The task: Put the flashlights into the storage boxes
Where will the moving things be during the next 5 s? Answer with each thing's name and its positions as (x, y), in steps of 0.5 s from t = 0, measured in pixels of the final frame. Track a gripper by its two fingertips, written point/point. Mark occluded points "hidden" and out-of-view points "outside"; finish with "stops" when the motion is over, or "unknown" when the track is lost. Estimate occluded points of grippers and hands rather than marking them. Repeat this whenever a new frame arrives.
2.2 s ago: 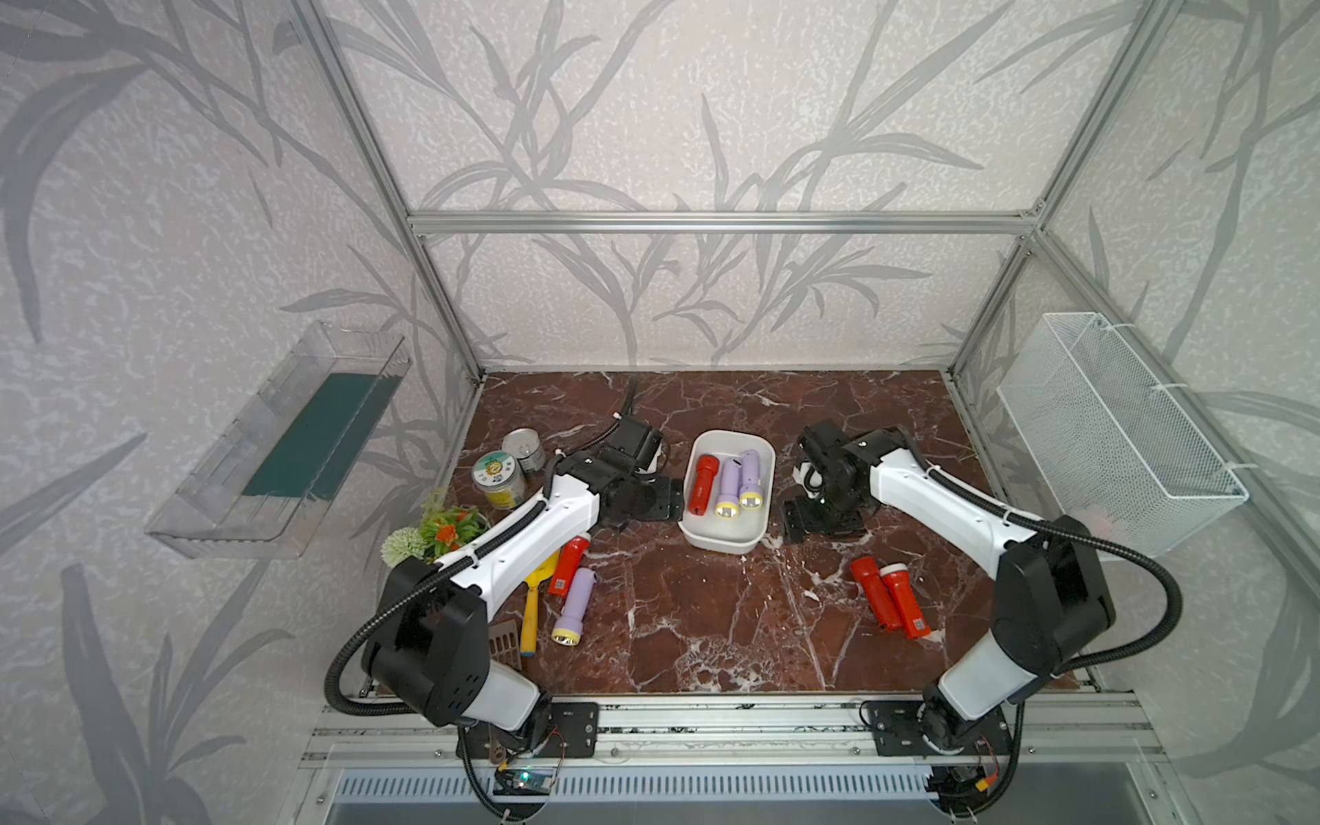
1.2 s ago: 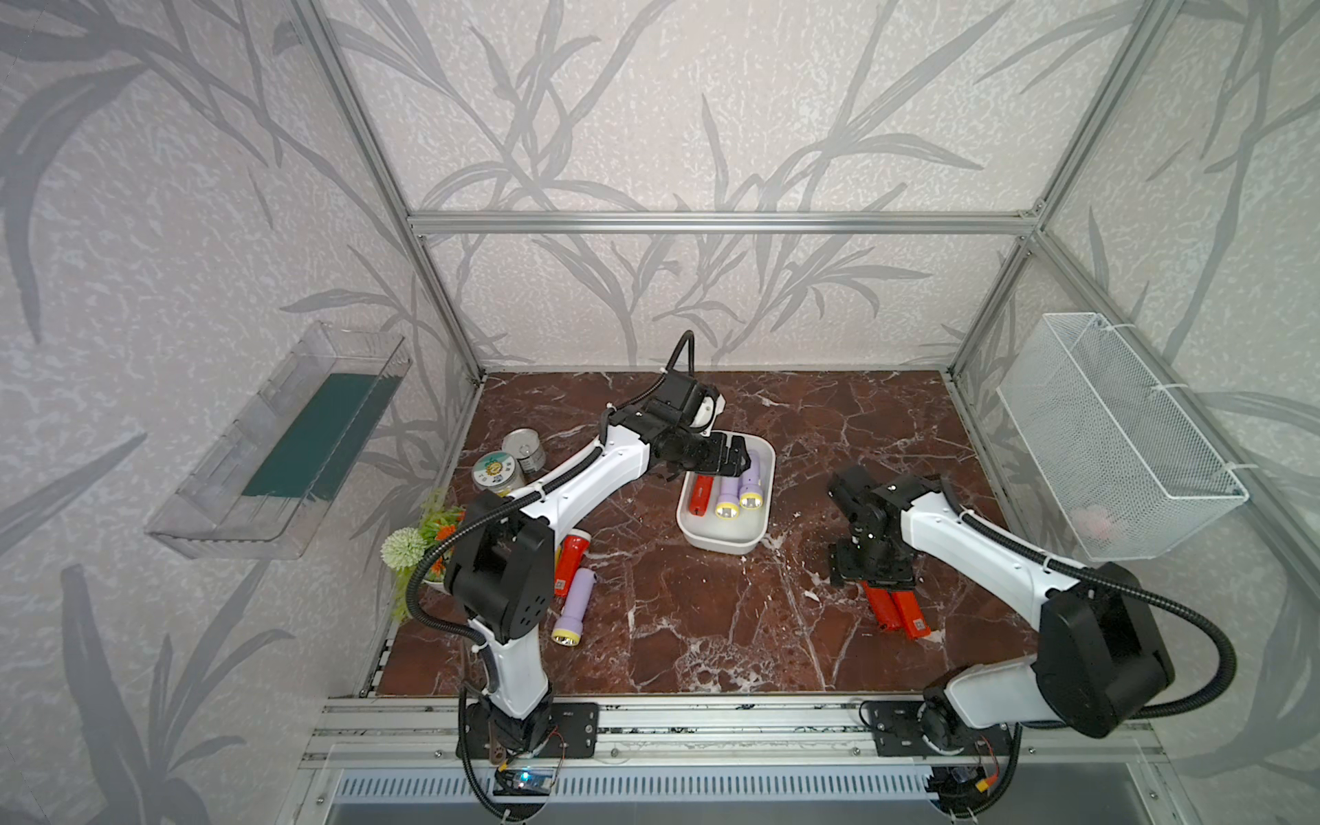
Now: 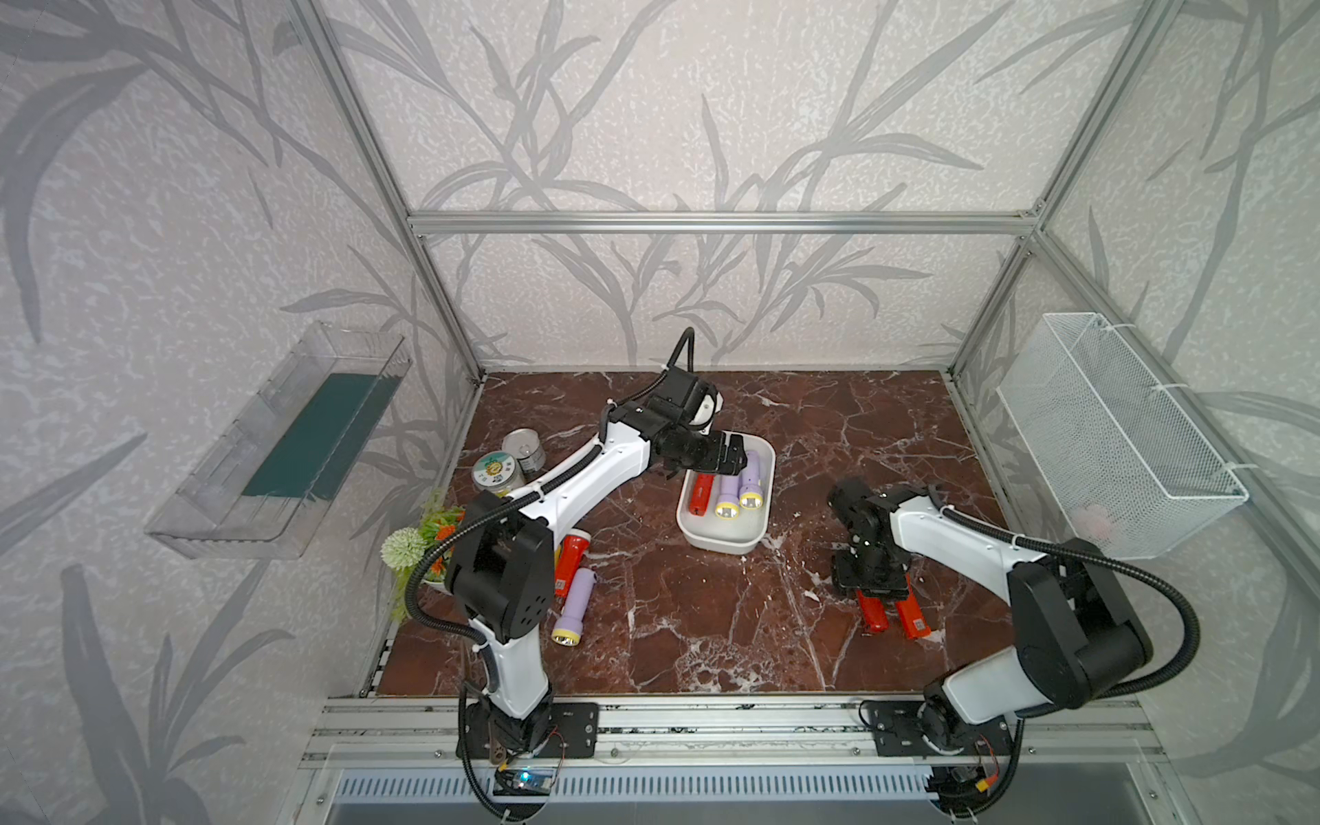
plain red flashlight: (868, 596) (859, 595) (845, 574) (825, 526) (790, 490) (751, 470) (727, 475) (719, 479) stops
robot's left gripper: (701, 459)/(747, 463) (693, 464)/(740, 469) (686, 464)/(733, 469) (678, 470)/(725, 476) (658, 468)/(707, 474) (641, 468)/(691, 476) (632, 467)/(683, 476) (625, 473)/(677, 483) (636, 474)/(685, 483) (674, 457)/(720, 467) (741, 459)/(783, 475)
robot's right gripper: (841, 596)/(879, 599) (840, 600)/(865, 601) (834, 586)/(854, 588) (814, 534)/(833, 536) (777, 484)/(795, 486) (731, 468)/(747, 470) (707, 473)/(723, 476) (702, 475)/(722, 479) (719, 470)/(741, 473) (794, 511)/(821, 515) (846, 558)/(881, 564)

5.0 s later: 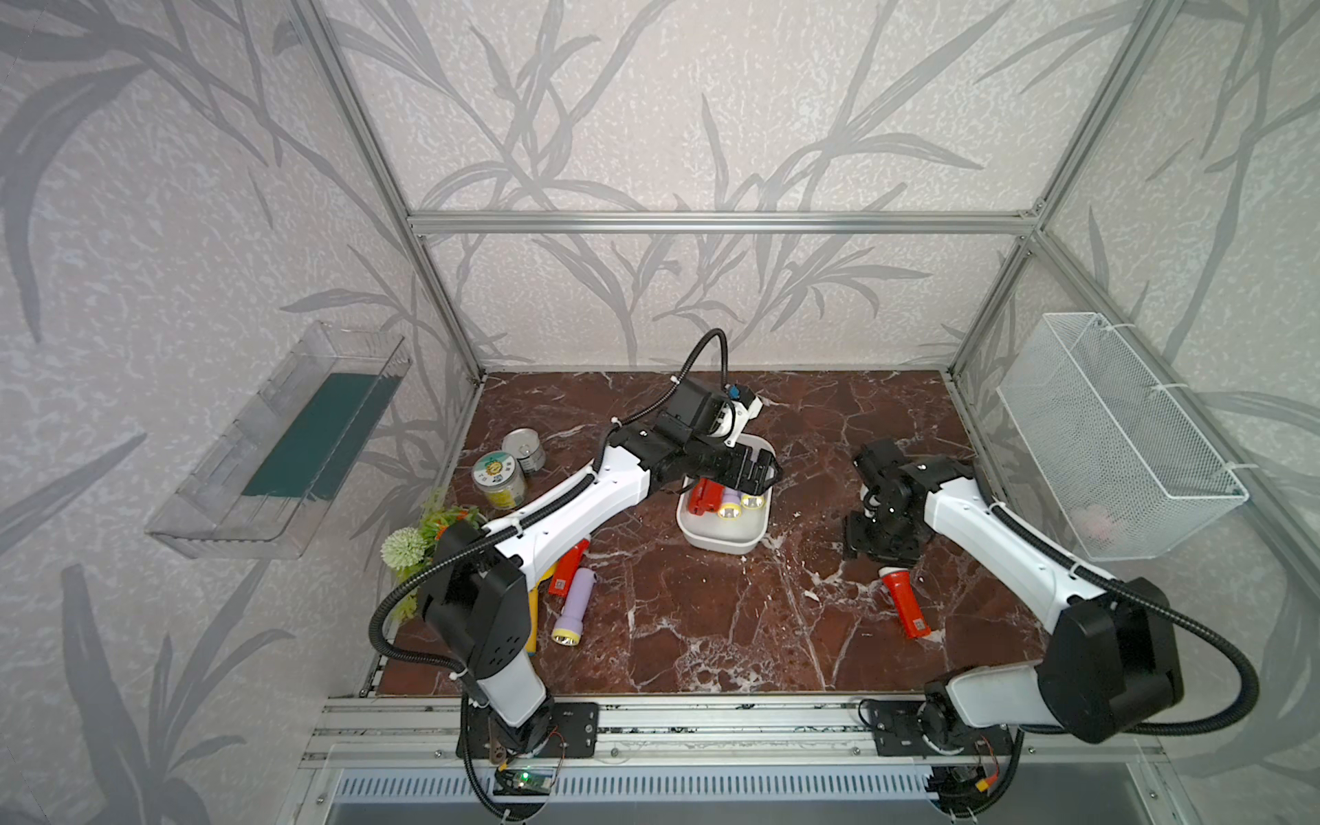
red flashlight with white rim: (903, 600) (903, 600) (903, 600) (900, 600) (885, 600) (870, 584) (856, 551) (858, 549) (856, 547) (850, 538) (828, 499)
robot's left gripper: (737, 458)/(780, 474) (762, 459)/(803, 475) (766, 460)/(807, 477) (763, 460)/(805, 477) (756, 459)/(798, 477) (747, 458)/(790, 477) (738, 454)/(782, 473) (733, 453)/(778, 471) (725, 461)/(771, 478) (705, 468)/(753, 485) (682, 475)/(731, 491)
robot's right gripper: (844, 555)/(879, 562) (863, 575)/(912, 589) (872, 579)/(923, 596) (865, 580)/(911, 595) (860, 582)/(890, 592) (852, 568)/(876, 577) (837, 534)/(863, 544) (835, 542)/(863, 551) (842, 555)/(861, 561) (836, 542)/(854, 548) (811, 495)/(827, 499)

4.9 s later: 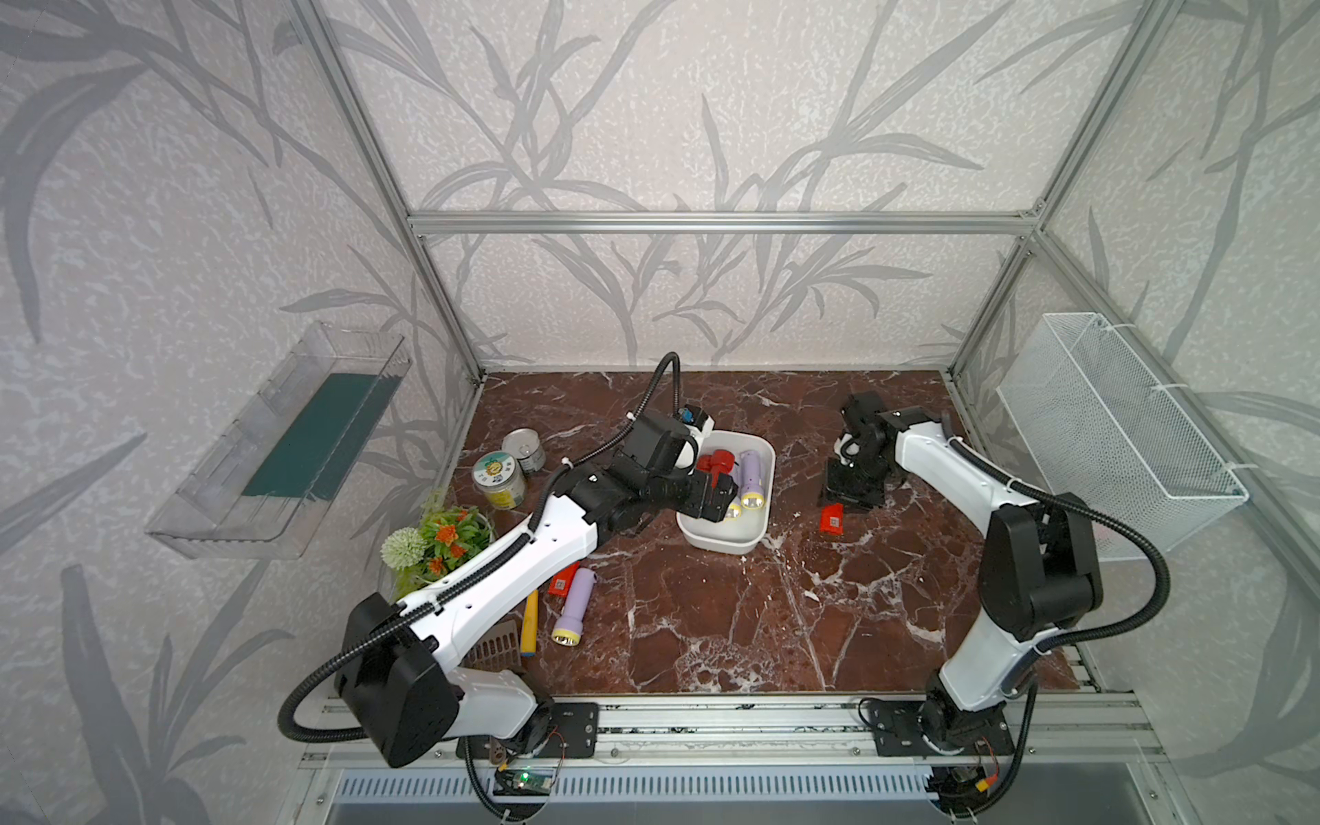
red flashlight with white rim: (835, 503) (784, 472) (755, 474) (747, 478) stops
robot's left gripper: (686, 473)/(735, 489) (651, 479)/(701, 493) (626, 485)/(678, 495) (622, 486)/(674, 496) (621, 497)/(672, 505) (613, 521)/(665, 520) (588, 560)/(642, 549) (560, 598)/(615, 580) (559, 607)/(614, 589) stops
robot's right gripper: (817, 503)/(833, 508) (763, 472)/(778, 476) (735, 477)/(751, 480) (729, 478)/(753, 483) (737, 475)/(767, 478) (737, 498)/(780, 497) (750, 508)/(790, 502) (750, 515)/(789, 508) (737, 525)/(767, 513) (746, 539)/(774, 523) (744, 543)/(774, 525)

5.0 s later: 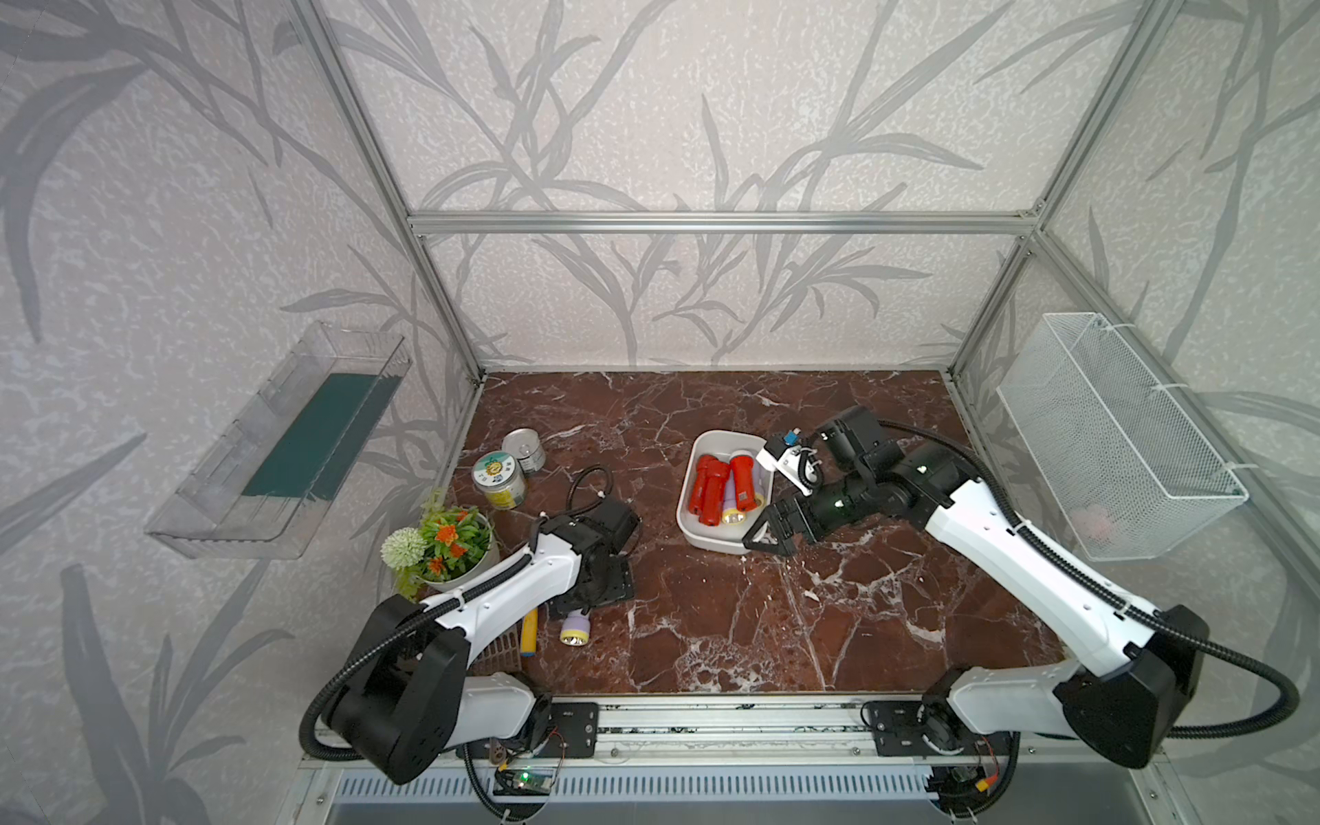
purple flashlight: (580, 606) (595, 603) (608, 587) (635, 532) (672, 481) (701, 466) stops
robot's left gripper: (568, 608)/(617, 595) (584, 612)/(611, 605) (594, 603)/(614, 599) (626, 526)/(646, 524) (665, 475)/(683, 476) (697, 463)/(714, 465) (697, 464)/(713, 466) (691, 462)/(717, 466) (681, 442)/(718, 446) (604, 505)/(656, 505) (568, 557)/(623, 549)
robot's right gripper: (744, 543)/(774, 525) (743, 541)/(776, 523) (743, 536)/(777, 517) (747, 532)/(783, 513) (772, 528)/(811, 513) (779, 522)/(820, 509) (779, 515)/(820, 503) (778, 515)/(820, 503) (767, 512)/(807, 500) (734, 500)/(768, 488) (710, 501)/(741, 486)

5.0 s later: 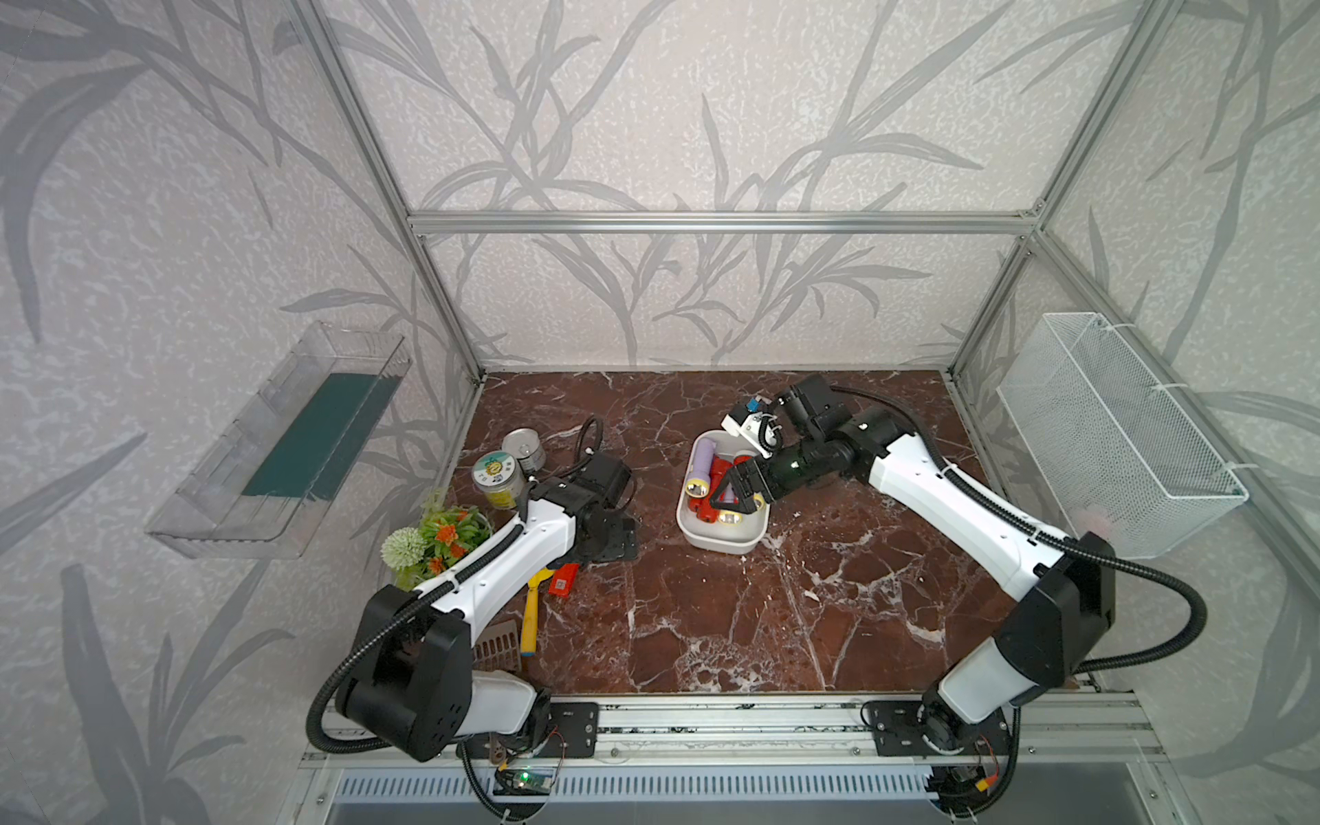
red flashlight with white rim: (567, 563) (567, 563) (574, 561) (586, 559) (593, 559) (597, 557) (602, 550) (623, 498) (668, 469) (704, 474) (718, 490)
robot's left gripper: (568, 557)/(623, 549) (556, 564)/(609, 551) (562, 565)/(613, 553) (576, 562)/(610, 555) (583, 564)/(609, 558) (588, 566)/(608, 561) (594, 559)/(612, 555) (616, 493)/(634, 489) (672, 457)/(690, 456) (708, 474)/(725, 475) (722, 487)/(739, 488)
robot's right gripper: (710, 501)/(741, 486) (707, 498)/(738, 482) (709, 498)/(742, 481) (711, 498)/(744, 482) (715, 502)/(749, 486) (722, 507)/(757, 491) (728, 505)/(765, 487) (741, 515)/(779, 500) (762, 519)/(801, 507) (783, 525)/(825, 514) (806, 545)/(851, 535)

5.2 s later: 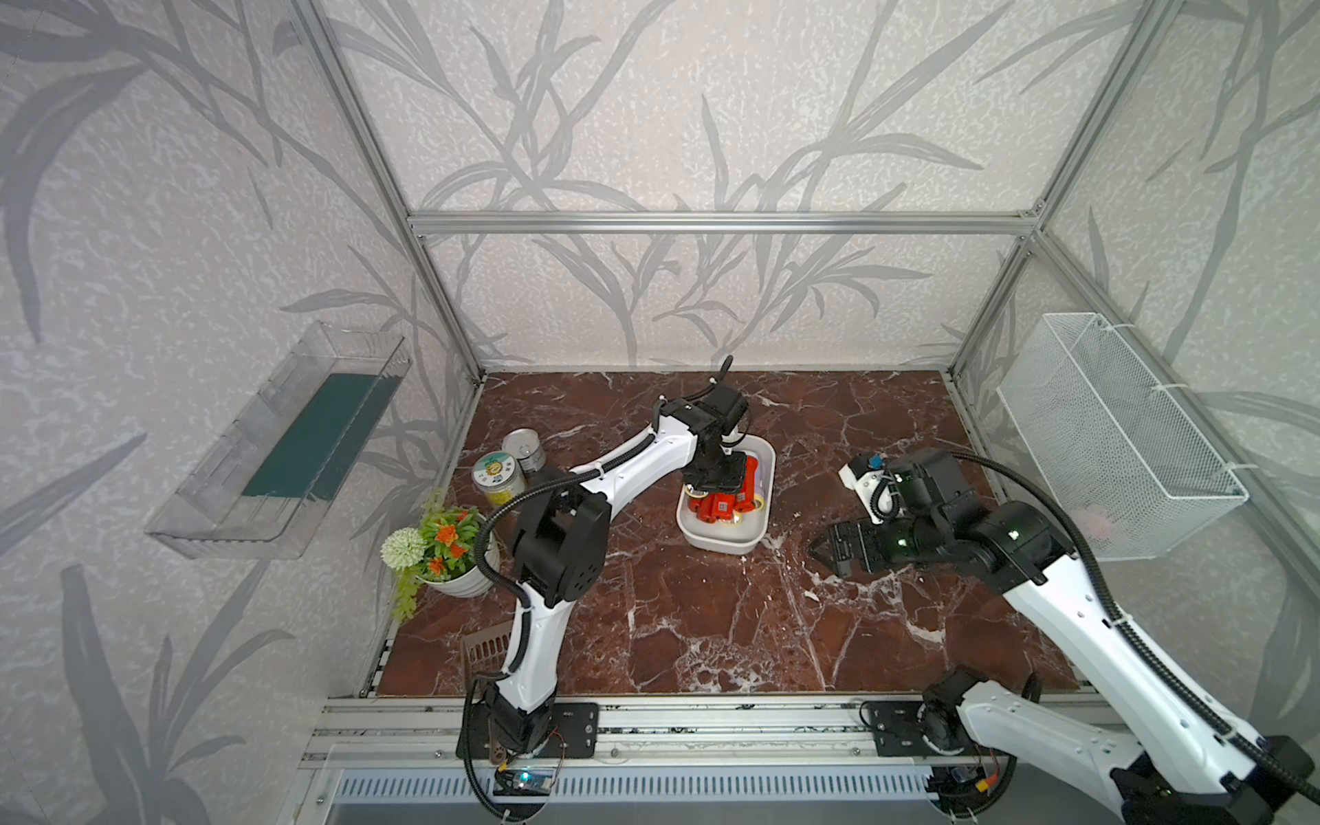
robot's left gripper: (722, 489)/(739, 490) (712, 486)/(749, 490) (697, 457)/(747, 463) (642, 464)/(695, 469) (585, 473)/(640, 470) (555, 483)/(610, 473) (533, 480)/(585, 466) (509, 481)/(563, 469) (492, 496)/(543, 481) (503, 487)/(551, 474) (514, 487)/(562, 476)
robot's right gripper: (810, 548)/(855, 538) (814, 553)/(860, 543) (804, 545)/(849, 535) (770, 508)/(811, 497) (744, 479)/(782, 468) (743, 458)/(780, 449) (778, 459)/(819, 449) (822, 477)/(868, 463) (861, 487)/(913, 479) (853, 485)/(901, 479) (842, 489)/(888, 481)

